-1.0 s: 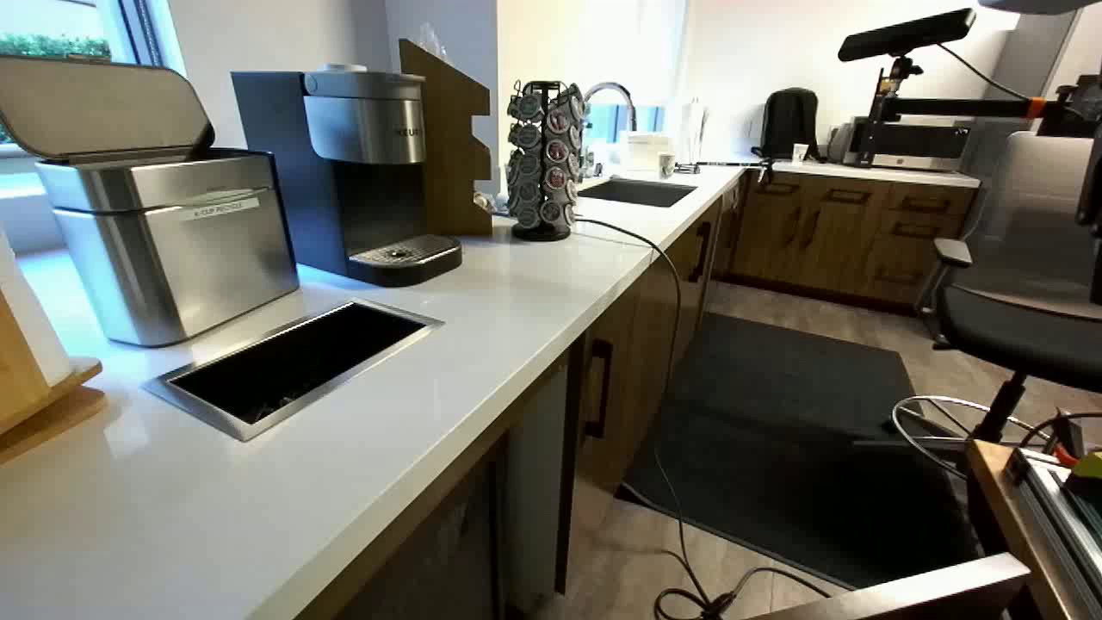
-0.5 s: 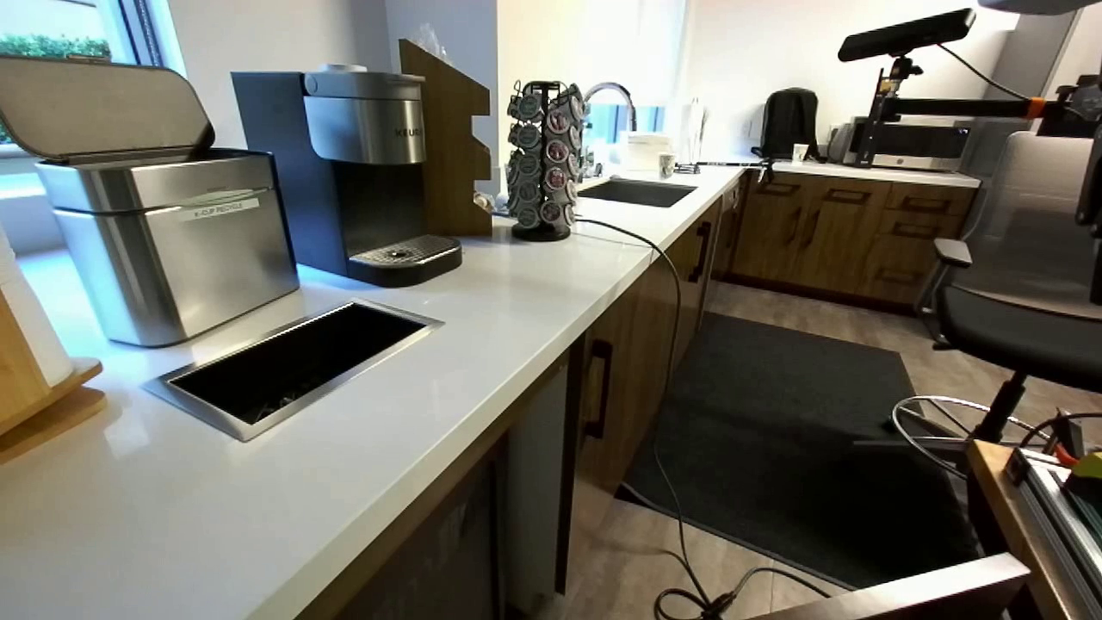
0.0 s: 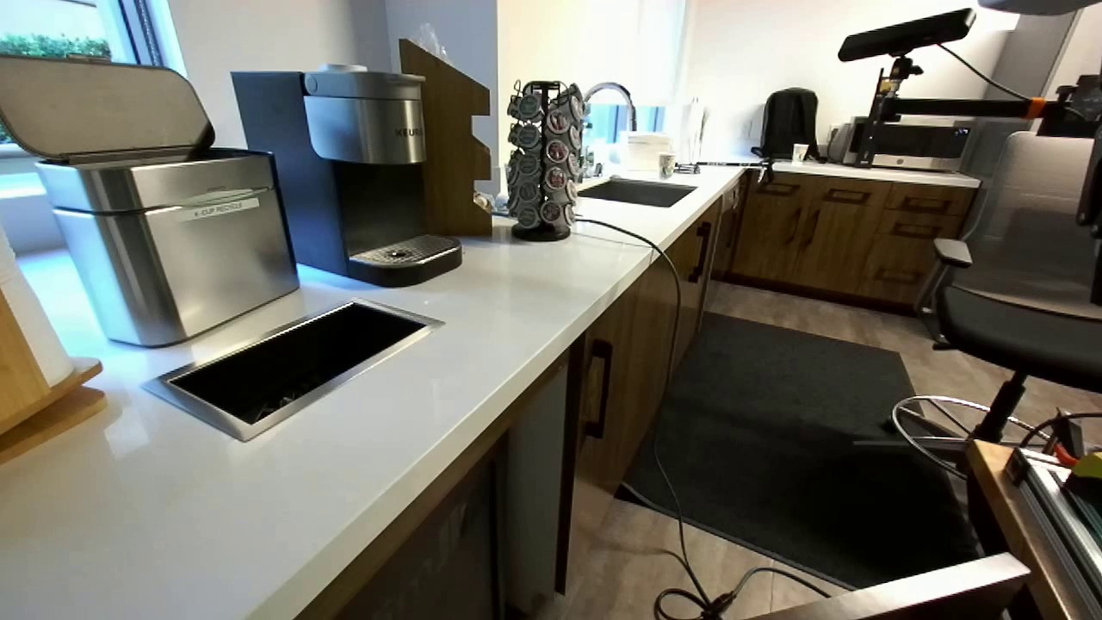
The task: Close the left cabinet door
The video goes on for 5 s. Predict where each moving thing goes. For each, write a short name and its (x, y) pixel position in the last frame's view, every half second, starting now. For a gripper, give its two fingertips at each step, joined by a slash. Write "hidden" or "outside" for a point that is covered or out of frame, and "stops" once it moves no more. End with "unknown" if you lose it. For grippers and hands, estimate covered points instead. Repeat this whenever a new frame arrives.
brown wooden cabinet door: (926, 596) (926, 596) (926, 596) (926, 596) (926, 596) (926, 596) (921, 595) (869, 593) (772, 586) (683, 568) (595, 550)
gripper: outside outside outside outside outside outside outside outside outside (703, 538)/(702, 539) (661, 467)/(661, 467)

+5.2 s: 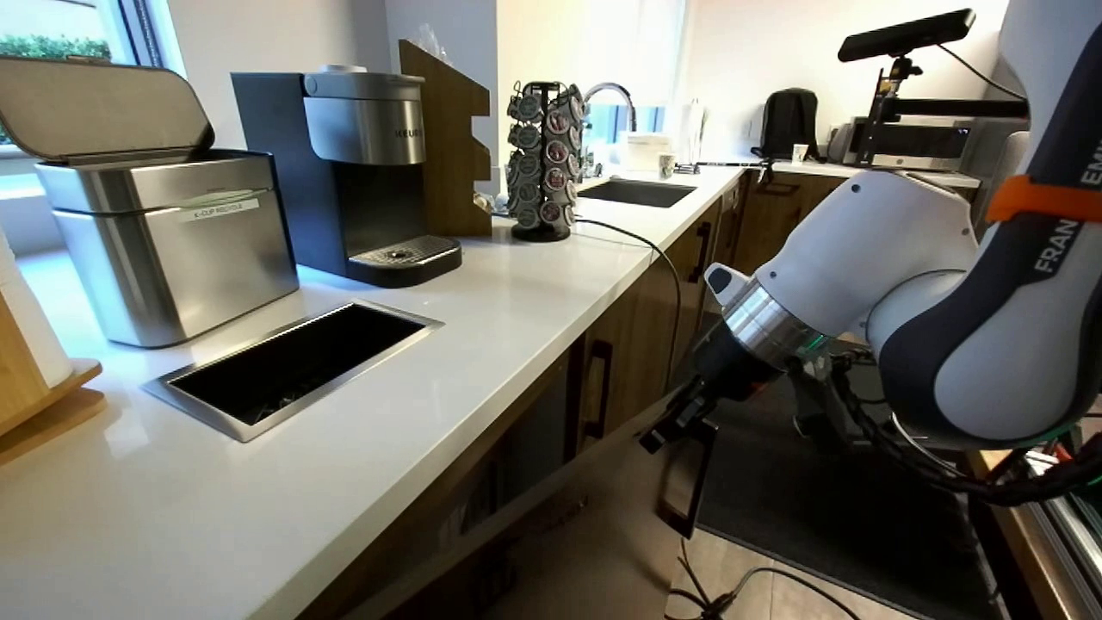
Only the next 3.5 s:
brown wooden cabinet door: (560, 542) (549, 541) (531, 529) (496, 523) (477, 522) stops
gripper: (645, 446)/(644, 447) (641, 443)/(640, 443) (630, 435)/(629, 436) (575, 427)/(575, 428) (565, 416)/(565, 416) (608, 401)/(607, 403) (651, 316)/(636, 332) (711, 221)/(694, 241)

